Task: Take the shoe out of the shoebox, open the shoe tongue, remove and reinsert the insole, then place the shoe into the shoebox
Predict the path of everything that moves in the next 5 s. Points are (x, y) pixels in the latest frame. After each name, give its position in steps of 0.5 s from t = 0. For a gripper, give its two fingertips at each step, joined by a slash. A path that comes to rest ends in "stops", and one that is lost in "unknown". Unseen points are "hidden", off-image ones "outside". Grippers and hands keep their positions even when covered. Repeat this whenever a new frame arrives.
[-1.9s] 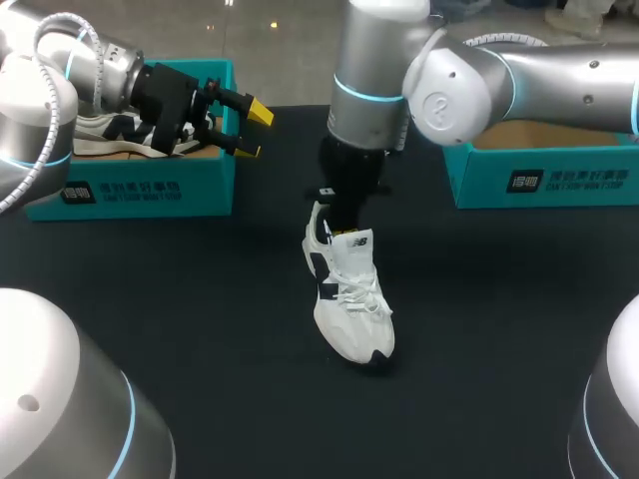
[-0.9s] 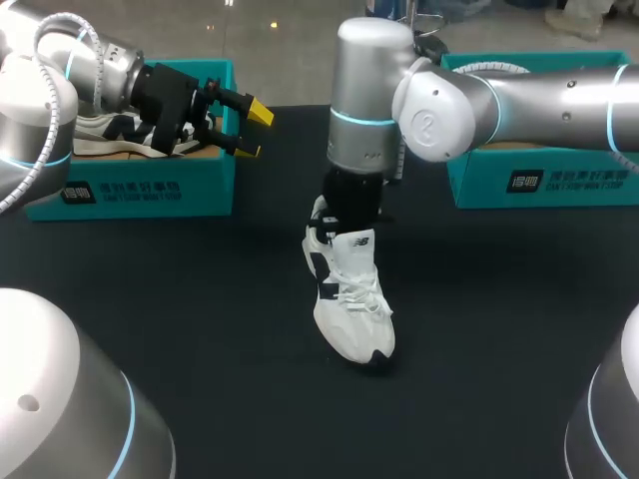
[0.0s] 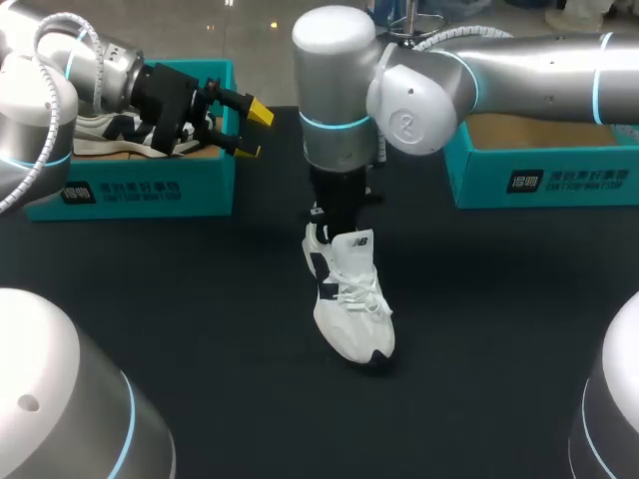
robot's right gripper: (341, 253)/(341, 253) (336, 260)/(336, 260) (335, 252)/(335, 252) (336, 236)/(336, 236) (330, 242)/(330, 242) (337, 232)/(337, 232) (332, 246)/(332, 246) (329, 251)/(329, 251) (340, 247)/(340, 247) (346, 255)/(346, 255) (333, 259)/(352, 256)

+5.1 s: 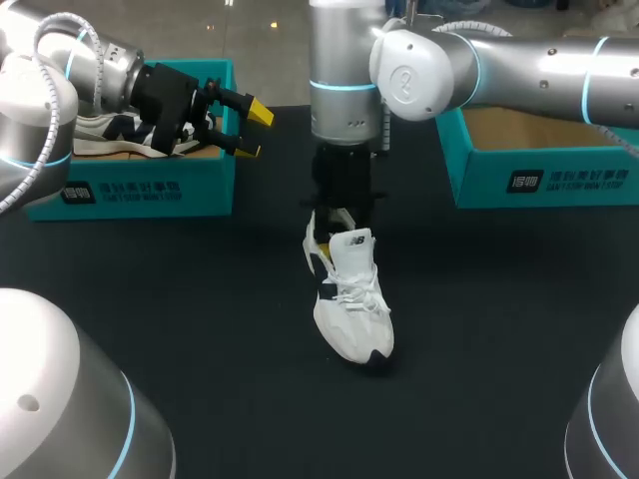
robot's right gripper: (328, 259)/(354, 256) (317, 260)/(365, 253) (315, 258)/(365, 251) (316, 260)/(370, 253) (325, 262)/(373, 257) (345, 262)/(352, 261) (347, 256)/(347, 256) (348, 251)/(348, 251) (342, 243)/(342, 243) (344, 230)/(344, 230) (342, 229)/(342, 229)

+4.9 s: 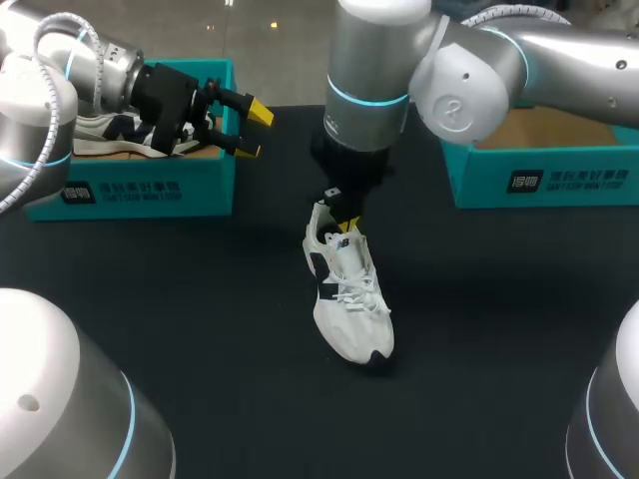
robot's right gripper: (342, 229)/(342, 229) (348, 220)/(348, 220) (354, 199)/(354, 199) (346, 191)/(346, 191) (326, 182)/(326, 182) (329, 196)/(324, 181) (334, 214)/(318, 178) (332, 218)/(317, 186) (331, 223)/(321, 199) (328, 221)/(322, 205) (326, 219)/(324, 214)

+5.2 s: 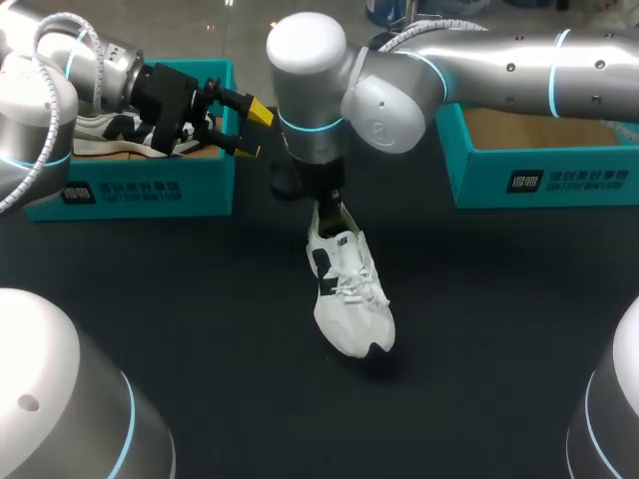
white sneaker: (348, 283) (358, 271) (376, 237) (388, 202) (423, 190) (457, 179) (491, 168) (494, 169) (520, 162) (559, 149) (570, 144)
robot's right gripper: (326, 219)/(325, 214) (332, 204)/(331, 199) (344, 166)/(342, 161) (354, 130)/(352, 124) (353, 129)/(351, 124) (399, 116)/(396, 111) (458, 100)/(456, 94) (462, 101)/(460, 95) (505, 92)/(504, 86) (546, 81)/(545, 76) (553, 82)/(552, 77)

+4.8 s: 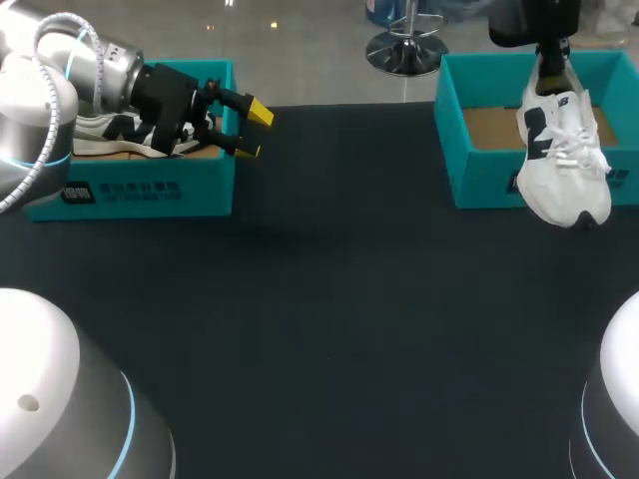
white sneaker: (563, 148) (581, 138) (599, 128) (579, 113) (566, 92) (561, 72) (566, 85) (571, 98) (571, 113) (567, 131) (565, 144)
robot's right gripper: (547, 82)/(546, 76) (602, 81)/(601, 76) (630, 75)/(631, 71) (632, 79)/(637, 75) outside outside outside outside outside outside (637, 144)/outside

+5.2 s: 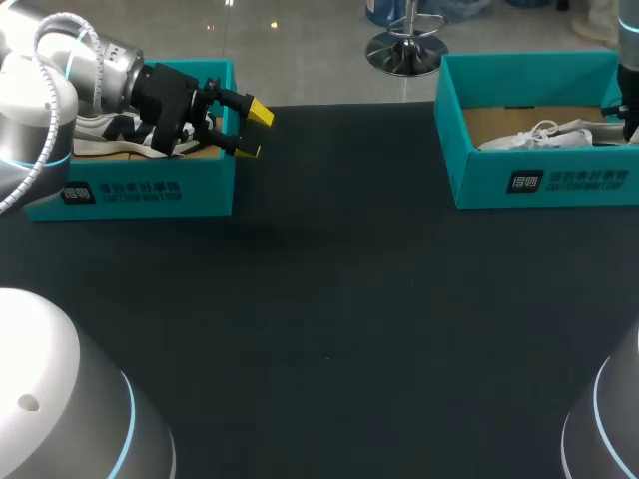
robot's left gripper: (270, 122)/(258, 150) (270, 122)/(258, 150) (270, 122)/(258, 150) (270, 122)/(258, 150) (270, 122)/(258, 150) (270, 122)/(258, 150) (264, 105)/(247, 133) (247, 102)/(215, 120) (221, 105)/(180, 117) (216, 107)/(173, 116) (180, 100)/(134, 105)
robot's right gripper: (636, 149)/outside (635, 150)/outside (621, 141)/outside (614, 106)/outside (611, 88)/outside stops

